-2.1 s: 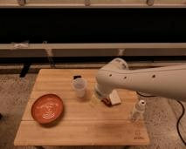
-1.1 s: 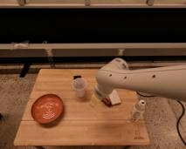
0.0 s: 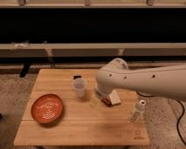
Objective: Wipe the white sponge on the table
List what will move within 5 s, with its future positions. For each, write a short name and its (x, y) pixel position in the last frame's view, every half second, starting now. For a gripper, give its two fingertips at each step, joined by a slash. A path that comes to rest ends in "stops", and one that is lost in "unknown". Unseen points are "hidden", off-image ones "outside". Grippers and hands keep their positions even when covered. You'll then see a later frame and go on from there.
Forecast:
white sponge: (115, 98) (115, 98) (115, 98) (115, 98) (115, 98) (115, 98) (115, 99) (117, 98) (118, 95) (116, 91) (111, 88)
robot's right gripper: (91, 106)/(104, 89) (99, 101)/(113, 87) (107, 98)/(121, 87) (106, 97)/(120, 88) (107, 97)/(121, 89) (107, 98)/(121, 90) (106, 99)/(119, 91) (111, 98)/(116, 95) (116, 91)/(117, 90) (116, 88)/(117, 88) (113, 85)/(113, 85)

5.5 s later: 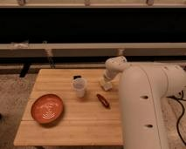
white sponge: (107, 85) (109, 89) (111, 92) (115, 89) (118, 86) (111, 82) (107, 85) (109, 91) (118, 92) stops
robot's right gripper: (104, 83)/(104, 82) (100, 87)/(101, 86) (109, 90)/(110, 90) (118, 88)/(119, 87) (117, 83)/(118, 83) (108, 80)/(109, 79) (101, 83)/(102, 82) (105, 88)/(106, 87) (113, 92)/(119, 87) (109, 92)/(119, 83) (110, 92)/(119, 82)

